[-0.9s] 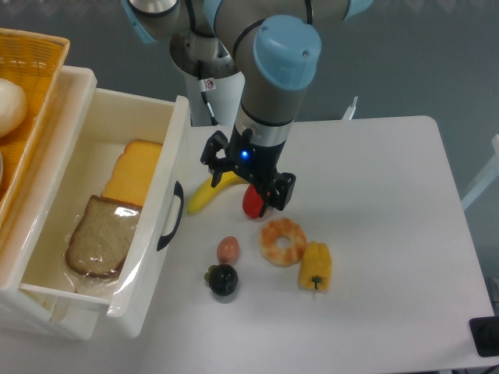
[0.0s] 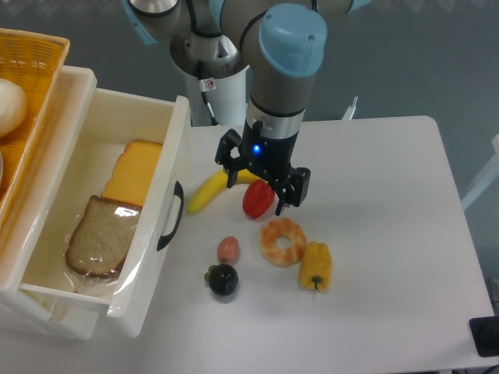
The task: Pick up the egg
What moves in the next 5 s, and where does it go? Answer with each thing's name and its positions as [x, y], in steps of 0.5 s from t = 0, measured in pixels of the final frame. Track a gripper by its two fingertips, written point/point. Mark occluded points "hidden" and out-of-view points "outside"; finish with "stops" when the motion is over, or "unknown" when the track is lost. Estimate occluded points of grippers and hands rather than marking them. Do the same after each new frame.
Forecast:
gripper: [278, 209]/[233, 184] [267, 214]/[225, 190] [266, 225]/[226, 201] [259, 245]/[223, 219] [266, 250]/[232, 223] [260, 255]/[228, 228] [254, 256]/[223, 230] [244, 257]/[214, 230] [244, 258]/[214, 232] [244, 259]/[215, 234] [241, 258]/[217, 237]

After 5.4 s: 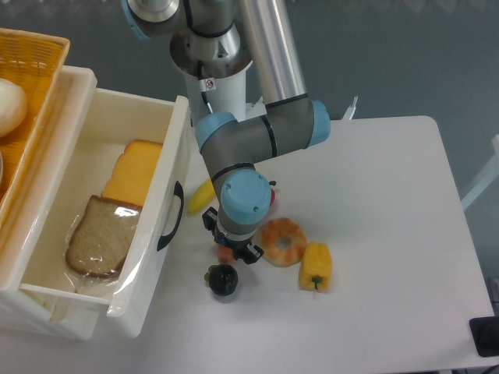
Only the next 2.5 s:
small brown egg: [227, 250] [226, 252] [233, 256] [237, 258] [233, 254] [233, 250]
gripper: [239, 257]/[219, 238] [236, 255]/[222, 242] [239, 262]/[227, 252] [250, 263]/[240, 249] [240, 261]/[231, 247] [245, 257]/[235, 241]

